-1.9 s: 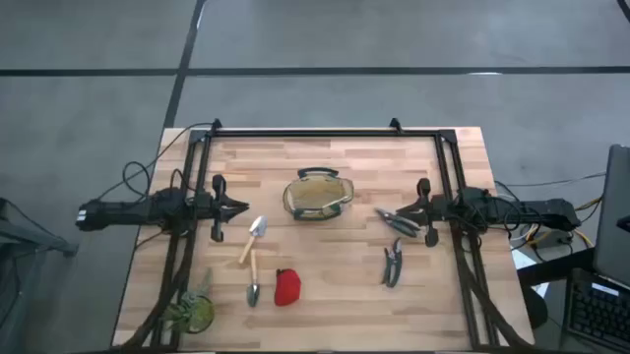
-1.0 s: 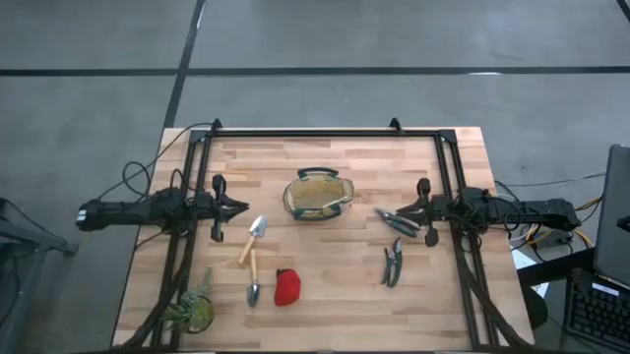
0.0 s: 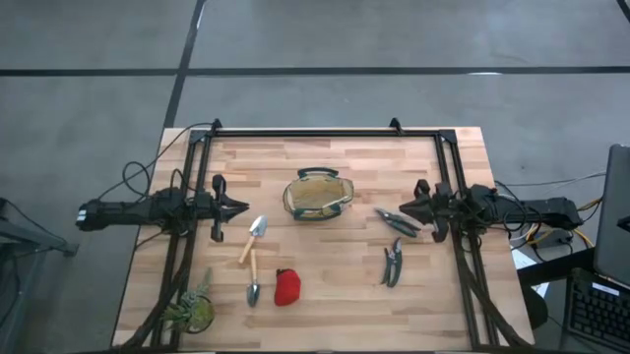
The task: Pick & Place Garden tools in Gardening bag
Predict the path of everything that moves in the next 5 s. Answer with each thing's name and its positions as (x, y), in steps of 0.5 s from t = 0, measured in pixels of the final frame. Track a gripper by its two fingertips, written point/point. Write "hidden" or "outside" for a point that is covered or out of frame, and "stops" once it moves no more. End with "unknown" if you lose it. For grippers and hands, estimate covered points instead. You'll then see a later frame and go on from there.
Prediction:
red fabric pouch: (287, 287) (287, 287) (287, 287) (287, 287) (287, 287) (288, 285) (291, 280) (293, 274) (301, 252) (306, 237) (308, 230)
robot's right gripper: (398, 210)/(398, 209) (388, 235)/(387, 234) (328, 285)/(328, 284) (297, 300)/(296, 295) (292, 305)/(291, 292) (294, 298)/(294, 290) (295, 294)/(295, 294) (300, 279)/(300, 279) (308, 257)/(308, 257) (314, 243)/(314, 243) (315, 236)/(315, 236)

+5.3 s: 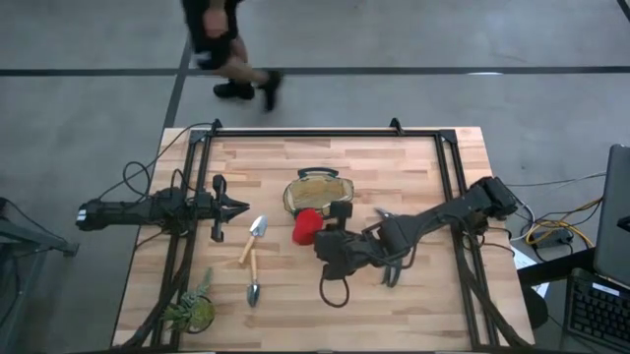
red fabric pouch: (308, 227) (309, 215) (310, 203) (312, 196) (314, 189) (314, 189) (315, 189) (313, 194) (309, 200) stops
robot's right gripper: (315, 232)/(315, 232) (316, 220)/(316, 220) (317, 207)/(317, 207) (317, 193)/(317, 193) (320, 191)/(320, 191) (321, 196)/(321, 195) (320, 193)/(320, 193) (320, 193)/(321, 189) (325, 201)/(328, 190) (346, 229)/(348, 219) (362, 245)/(365, 237)

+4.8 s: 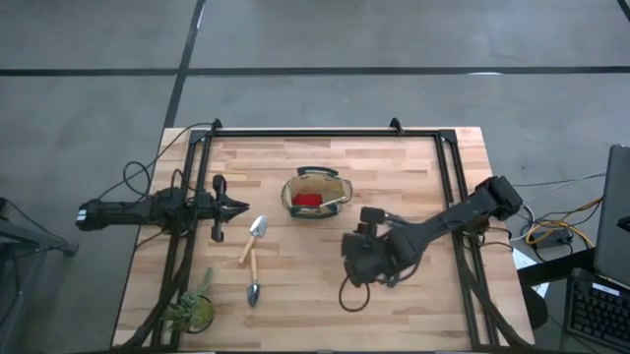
robot's right gripper: (353, 241)/(355, 232) (375, 247)/(379, 240) (386, 249)/(391, 243) (385, 252)/(389, 246) (381, 251)/(382, 251) (374, 252)/(374, 252) (364, 246)/(364, 246) (362, 251)/(362, 250) (356, 255)/(359, 248) stops

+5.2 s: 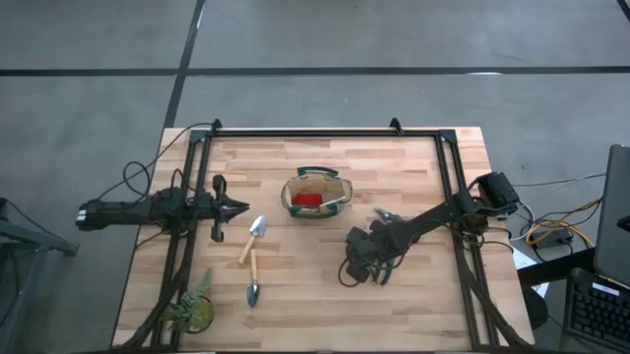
dark curved pruning shears: (385, 263) (378, 256) (372, 241) (367, 228) (363, 211) (364, 196) (368, 181) (369, 169) (357, 168) (354, 168) (350, 169)
robot's right gripper: (357, 254)/(358, 253) (350, 248)/(350, 248) (353, 228)/(353, 228) (357, 212)/(357, 212) (364, 192)/(364, 191) (363, 175)/(363, 175) (365, 154)/(365, 154) (364, 143)/(364, 142) (359, 142)/(360, 142) (353, 142)/(354, 142) (345, 140)/(345, 139)

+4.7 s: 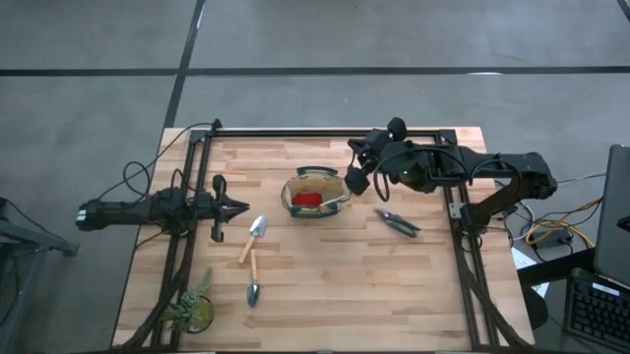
dark curved pruning shears: (352, 169) (348, 169) (345, 170) (339, 171) (333, 172) (333, 171) (333, 172) (336, 171) (345, 170) (357, 171) (362, 173)
robot's right gripper: (349, 143)/(350, 143) (343, 143)/(344, 142) (339, 143)/(339, 143) (332, 142)/(332, 141) (330, 146)/(330, 146) (325, 145)/(325, 145) (324, 145)/(324, 145) (328, 146)/(328, 145) (347, 144)/(347, 144) (372, 145)/(372, 145) (367, 147)/(367, 147)

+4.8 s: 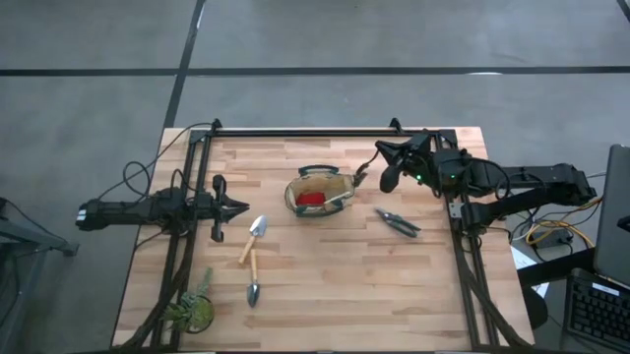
dark curved pruning shears: (363, 172) (359, 173) (356, 174) (353, 175) (355, 174) (351, 181) (353, 185) (352, 188) stops
robot's right gripper: (375, 144)/(375, 144) (353, 153)/(353, 152) (345, 143)/(345, 143) (355, 146)/(355, 146) (359, 150)/(359, 150) (353, 152)/(354, 152) (352, 160)/(352, 160) (349, 164)/(351, 161) (352, 176)/(357, 167) (366, 195)/(370, 187) (381, 210)/(385, 203)

